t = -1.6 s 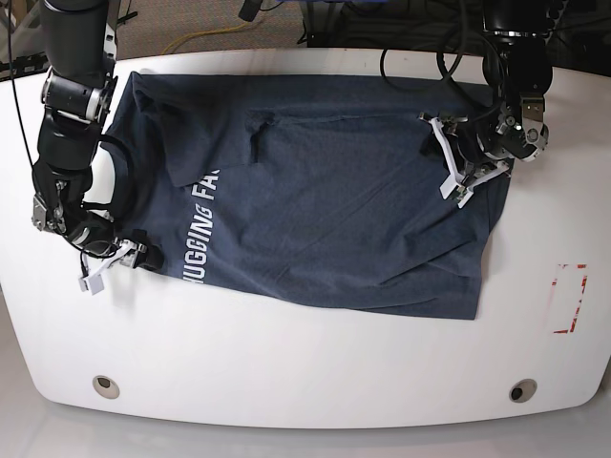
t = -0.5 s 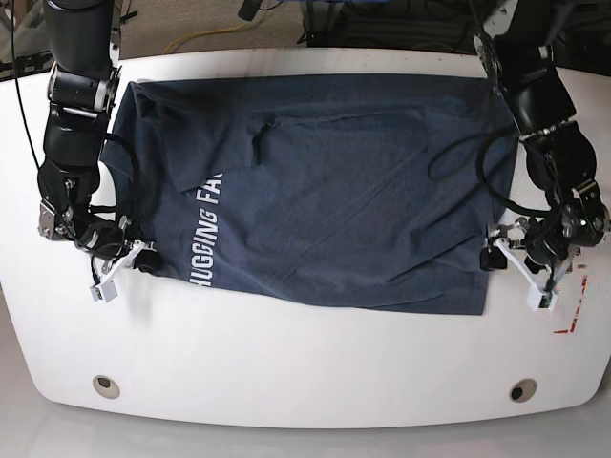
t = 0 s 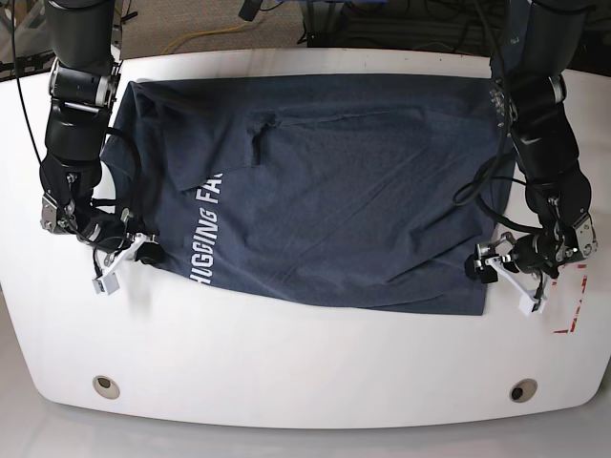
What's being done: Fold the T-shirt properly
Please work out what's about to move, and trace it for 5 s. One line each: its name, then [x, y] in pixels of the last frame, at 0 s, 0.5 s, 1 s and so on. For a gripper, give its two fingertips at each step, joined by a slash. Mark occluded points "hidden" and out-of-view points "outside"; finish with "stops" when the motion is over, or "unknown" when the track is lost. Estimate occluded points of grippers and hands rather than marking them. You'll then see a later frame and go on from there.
navy T-shirt with white lettering: [315, 189] [315, 189] [314, 189] [325, 212] [344, 272] [358, 392] [349, 377] [328, 282] [329, 221] [345, 182] [350, 167]
robot's left gripper: [508, 277]/[475, 282] [492, 272]/[461, 280] [454, 274]/[452, 275] [482, 269]/[481, 269] [526, 339]/[525, 339] [605, 448]/[603, 448] [580, 437]/[578, 437] [535, 310]/[533, 310] [515, 206]/[514, 205] [515, 138]/[514, 137] [542, 134]/[506, 103]
robot's right gripper: [159, 262]/[158, 262] [159, 261]/[158, 261] [164, 260]/[164, 259] [164, 278]/[164, 278] [151, 346]/[151, 346] outside [79, 443]/[79, 443] [123, 297]/[122, 297] [141, 210]/[140, 211] [156, 152]/[152, 153] [169, 126]/[145, 138]

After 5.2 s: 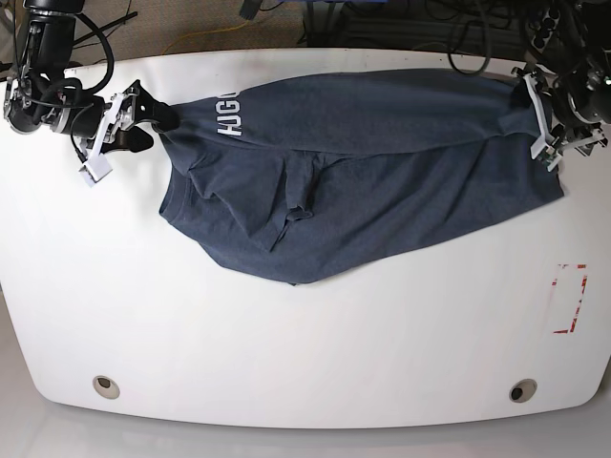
navy T-shirt with white lettering: [350, 166] [352, 163] [348, 167] [343, 171] [339, 176] [339, 176] [339, 177] [334, 177] [325, 176] stops
robot's left gripper: [546, 139]/[513, 113] [503, 109]/[475, 81] [511, 92]/[489, 67] [542, 134]/[523, 106] [552, 154]/[531, 125] [538, 146]/[514, 121] [547, 136]/[517, 122] [558, 113]/[531, 97] [553, 105]/[526, 85] [499, 164]/[471, 145] [500, 139]/[474, 118]
robot's right gripper: [174, 129]/[151, 144] [205, 128]/[180, 141] [208, 138]/[181, 149] [164, 153]/[135, 160] [165, 158]/[135, 171] [207, 156]/[177, 172] [231, 157]/[198, 172] [208, 174]/[179, 182] [194, 165]/[163, 176] [190, 197]/[156, 210] [177, 258]/[148, 260]

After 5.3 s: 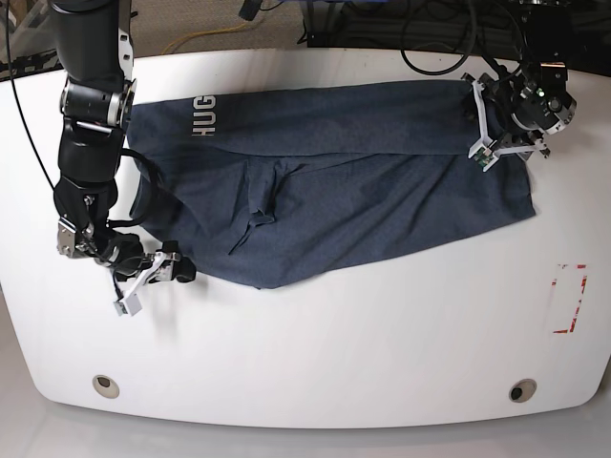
navy T-shirt with white lettering: [324, 175] [326, 178] [328, 185] [327, 195] [328, 194] [326, 194] [325, 198] [325, 205] [325, 213] stops
robot's left gripper: [493, 147]/[469, 125] [498, 148]/[473, 126] [523, 193]/[496, 173] [591, 237]/[553, 228] [551, 233]/[519, 234] [522, 243]/[493, 244] [502, 259]/[501, 259] [511, 296]/[510, 296] [519, 299]/[515, 297] [538, 304]/[491, 288] [534, 282]/[487, 267]
robot's right gripper: [188, 281]/[161, 280] [217, 273]/[199, 273] [207, 296]/[206, 296] [209, 284]/[208, 284] [211, 274]/[211, 275] [212, 272]/[211, 272] [205, 279]/[205, 279] [194, 300]/[193, 300] [185, 297]/[184, 297] [190, 281]/[190, 281] [189, 284]/[188, 284]

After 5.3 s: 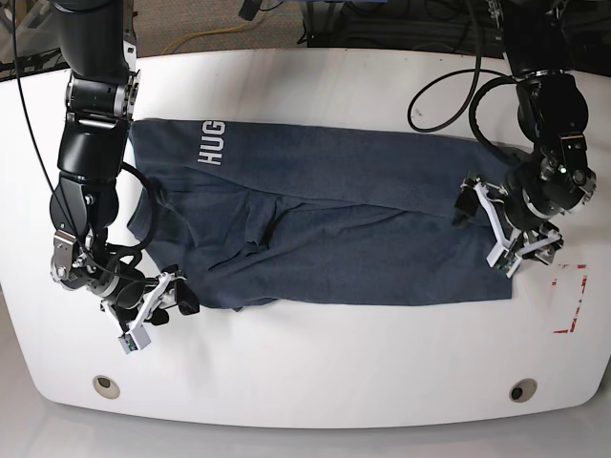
navy T-shirt with white lettering: [323, 216] [323, 216] [323, 215] [330, 185] [336, 167] stops
robot's left gripper: [507, 258]/[459, 232] [507, 225]/[461, 199] [487, 200]/[443, 177] [484, 152]/[441, 126] [503, 135]/[459, 106] [511, 183]/[464, 153] [511, 184]/[464, 154] [514, 185]/[467, 155] stops
robot's right gripper: [194, 314]/[170, 321] [206, 247]/[179, 260] [202, 198]/[175, 209] [204, 178]/[176, 189] [197, 159]/[167, 175] [183, 249]/[152, 262] [209, 275]/[182, 281] [219, 262]/[206, 267] [231, 252]/[197, 268] [242, 255]/[218, 264] [232, 261]/[232, 261]

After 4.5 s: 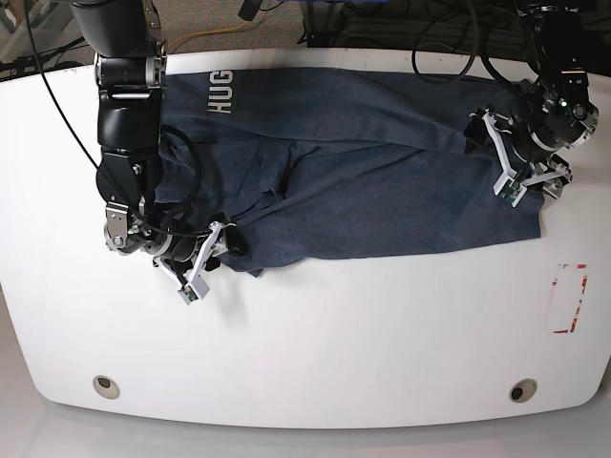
robot's right gripper: [242, 254]/[217, 265] [232, 260]/[231, 261] [239, 224]/[239, 224] [244, 239]/[212, 261] [238, 290]/[210, 297] [255, 283]/[229, 289] [265, 279]/[238, 285] [261, 277]/[259, 277] [261, 301]/[260, 302] [240, 270]/[236, 272] [242, 289]/[214, 302]

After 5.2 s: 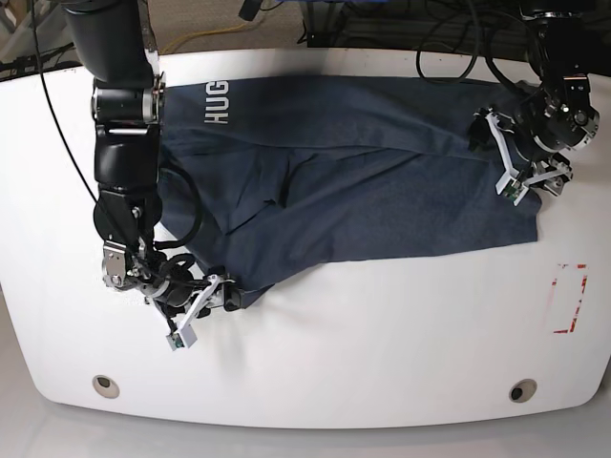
navy T-shirt with white lettering: [336, 175] [336, 175] [337, 175] [337, 175] [337, 175] [336, 175] [336, 175] [333, 182] [326, 201] [319, 209] [315, 199]
robot's left gripper: [519, 183]/[474, 153] [519, 183]/[473, 153] [519, 184]/[474, 154] [582, 237]/[530, 225] [573, 235]/[533, 240] [555, 236]/[516, 240] [532, 240]/[506, 242] [518, 239]/[517, 239] [515, 265]/[514, 265] [516, 263]/[514, 263] [506, 216]/[505, 215]
robot's right gripper: [238, 312]/[211, 318] [241, 296]/[217, 297] [254, 289]/[239, 289] [244, 292]/[243, 292] [242, 292]/[241, 292] [241, 291]/[241, 291] [241, 293]/[241, 293] [235, 312]/[234, 312] [223, 328]/[222, 328] [185, 324]/[184, 325] [171, 270]/[170, 271]

